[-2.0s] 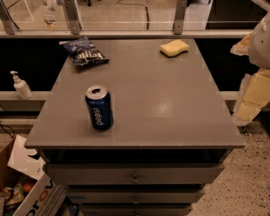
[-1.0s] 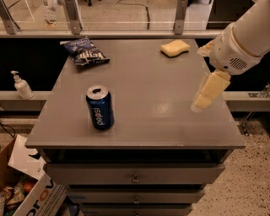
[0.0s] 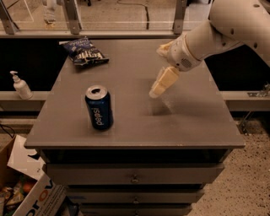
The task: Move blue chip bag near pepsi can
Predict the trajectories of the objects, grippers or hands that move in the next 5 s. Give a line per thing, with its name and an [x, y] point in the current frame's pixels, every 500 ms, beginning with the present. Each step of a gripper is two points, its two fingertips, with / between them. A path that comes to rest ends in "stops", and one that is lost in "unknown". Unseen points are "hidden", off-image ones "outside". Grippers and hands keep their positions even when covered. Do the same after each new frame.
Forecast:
robot gripper: [153, 95]/[158, 51] [150, 94]/[157, 51] [147, 94]/[156, 52] [143, 90]/[153, 50] [136, 82]/[146, 43] [130, 74]/[139, 36] [121, 68]/[132, 33] [109, 66]/[124, 35] [99, 65]/[115, 39] [90, 65]/[105, 43] [88, 61]/[94, 49]

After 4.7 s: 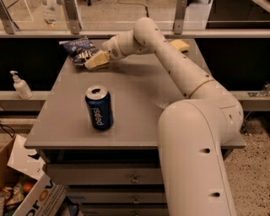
blue chip bag: [84, 52] [84, 50] [91, 49] [103, 51] [111, 54] [117, 63] [123, 71] [122, 82] [121, 91] [122, 95] [124, 92]
robot gripper: [87, 65]/[102, 45] [90, 59]/[95, 49] [98, 53]/[99, 50] [108, 50]/[109, 46] [119, 51]/[120, 46] [128, 59]/[129, 54] [137, 66]/[138, 61] [137, 80]/[138, 73] [137, 93]/[138, 87] [137, 100]/[138, 94] [140, 93]/[140, 86]

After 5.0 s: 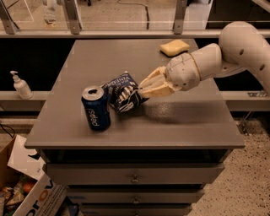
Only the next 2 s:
robot gripper: [140, 93]/[140, 86] [140, 97]/[135, 80] [145, 100]/[141, 72] [154, 102]/[154, 65] [162, 105]/[166, 57]

